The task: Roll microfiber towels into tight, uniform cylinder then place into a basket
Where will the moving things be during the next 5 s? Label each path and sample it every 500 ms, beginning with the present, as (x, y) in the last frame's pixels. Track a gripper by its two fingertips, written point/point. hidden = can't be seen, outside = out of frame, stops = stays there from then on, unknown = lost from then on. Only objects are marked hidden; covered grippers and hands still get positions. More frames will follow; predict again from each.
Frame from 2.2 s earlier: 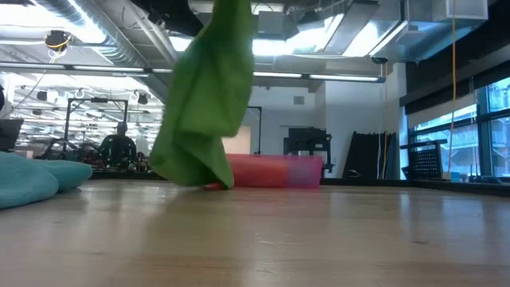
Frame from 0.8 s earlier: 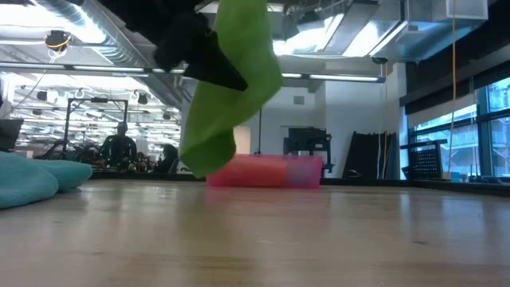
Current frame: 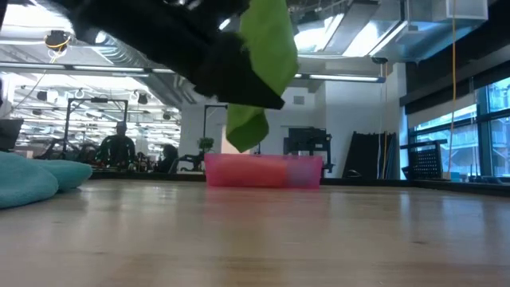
green microfiber towel: (260, 64) (251, 63) (229, 57) (215, 42) (205, 22) (196, 3) (209, 16) (225, 32) (248, 74) (262, 101) (259, 116)
robot's left gripper: (276, 101)/(282, 105) (247, 86)/(257, 91) (231, 51)/(241, 59) outside outside outside outside outside outside outside outside

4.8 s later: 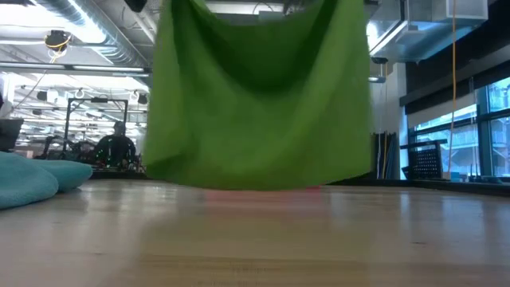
green microfiber towel: (259, 100) (259, 147) (257, 163) (258, 167) (258, 171) (258, 179) (257, 188) (257, 190) (256, 190) (257, 189) (261, 188)
light blue towel: (28, 179) (28, 179) (28, 179) (28, 179) (28, 179) (28, 179) (28, 179) (28, 179) (29, 180) (33, 181) (39, 181)
robot's left gripper: outside (160, 61)/(160, 61) (158, 100)/(158, 100) (126, 134)/(126, 134) (124, 137)/(124, 137) (135, 130)/(127, 127) (129, 171)/(121, 173) (136, 184)/(125, 190) (137, 181)/(135, 183) (142, 177)/(142, 177) (146, 169)/(146, 169)
robot's right gripper: outside (365, 46)/(365, 46) (360, 92)/(360, 92) (415, 120)/(415, 120) (431, 149)/(431, 149) (443, 137)/(441, 149) (368, 119)/(368, 127) (343, 152)/(344, 157) (351, 192)/(352, 195) (358, 204)/(359, 205) (364, 207)/(365, 209)

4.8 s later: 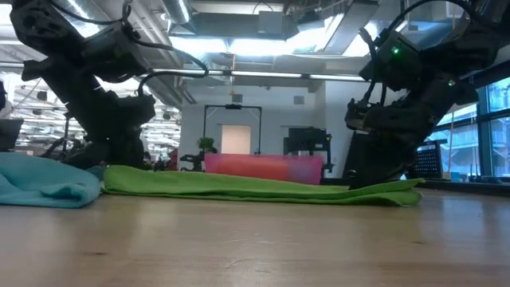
green microfiber towel: (259, 189) (263, 187) (277, 191) (277, 191) (277, 191) (285, 192) (297, 197) (307, 201) (307, 201) (320, 203) (341, 210)
robot's left gripper: (143, 175)/(143, 175) (150, 153)/(150, 154) (158, 148)/(156, 151) (169, 134)/(165, 135) (161, 169)/(160, 169) (163, 186)/(163, 186) (199, 168)/(199, 168) (209, 140)/(209, 140) (170, 148)/(170, 148) (165, 175)/(165, 175) (195, 162)/(195, 162)
robot's right gripper: (363, 207)/(364, 208) (361, 197)/(361, 199) (367, 195)/(366, 195) (339, 159)/(339, 158) (372, 173)/(372, 172) (407, 196)/(406, 196) (391, 189)/(391, 189) (320, 130)/(319, 131) (294, 171)/(294, 171) (319, 206)/(318, 206) (369, 217)/(369, 217)

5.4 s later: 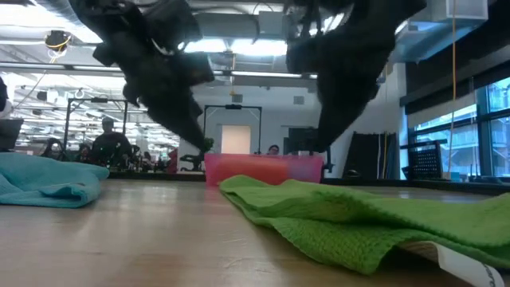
green microfiber towel: (359, 217) (359, 217) (368, 216) (377, 215) (379, 214) (379, 214) (378, 214) (378, 214) (364, 207) (338, 184) (318, 169)
robot's left gripper: (206, 150)/(206, 150) (225, 143)/(225, 143) (224, 144)/(224, 144) (233, 124)/(232, 123) (229, 68)/(226, 67) (254, 107)/(237, 104) (257, 118)/(242, 117) (261, 119)/(248, 119) (261, 119)/(249, 119) (222, 149)/(201, 152) (200, 166)/(177, 173)
robot's right gripper: (317, 149)/(317, 150) (290, 175)/(291, 175) (326, 189)/(327, 189) (322, 143)/(322, 143) (401, 117)/(383, 122) outside/(470, 166) outside/(488, 206) outside/(468, 215) (479, 220)/(463, 210) (422, 127)/(421, 127) (368, 123)/(368, 123)

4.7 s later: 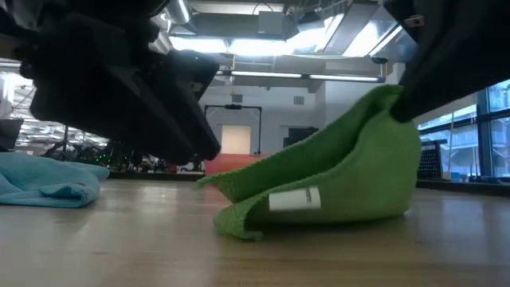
green microfiber towel: (328, 174) (311, 166) (309, 156) (309, 159) (311, 159) (314, 158) (334, 144) (370, 121) (328, 147) (298, 166) (285, 174)
robot's left gripper: (212, 152)/(190, 157) (206, 164)/(187, 170) (232, 153)/(215, 163) (240, 169)/(222, 196) (248, 131)/(246, 157) (249, 116)/(249, 128) (262, 94)/(262, 94) outside (224, 57)/(224, 57) (237, 122)/(237, 122) (254, 144)/(254, 144)
robot's right gripper: (396, 119)/(395, 119) (356, 128)/(356, 128) (351, 108)/(351, 108) (348, 114)/(348, 114) (352, 116)/(352, 116) (363, 122)/(363, 121) (428, 127)/(427, 127) outside (398, 52)/(398, 53) (369, 116)/(369, 116) (355, 159)/(355, 159)

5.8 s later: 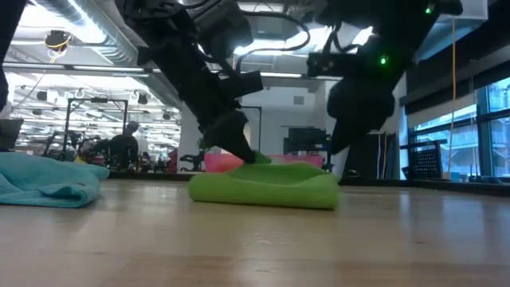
green microfiber towel: (265, 186) (246, 184) (243, 185) (243, 185) (243, 186) (249, 186) (256, 191) (259, 195) stops
robot's left gripper: (252, 160)/(252, 160) (235, 173)/(235, 173) (238, 167)/(241, 171) (238, 133)/(243, 136) (228, 168)/(229, 173) (224, 182)/(224, 188) (224, 159)/(218, 162) (188, 154)/(157, 169) (205, 171)/(169, 201) (210, 198)/(184, 226) (191, 222)/(190, 223)
robot's right gripper: (332, 155)/(334, 150) (331, 128)/(333, 124) (321, 124)/(324, 122) (306, 123)/(309, 122) (276, 146)/(280, 148) (285, 187)/(286, 187) (283, 198)/(283, 198) stops

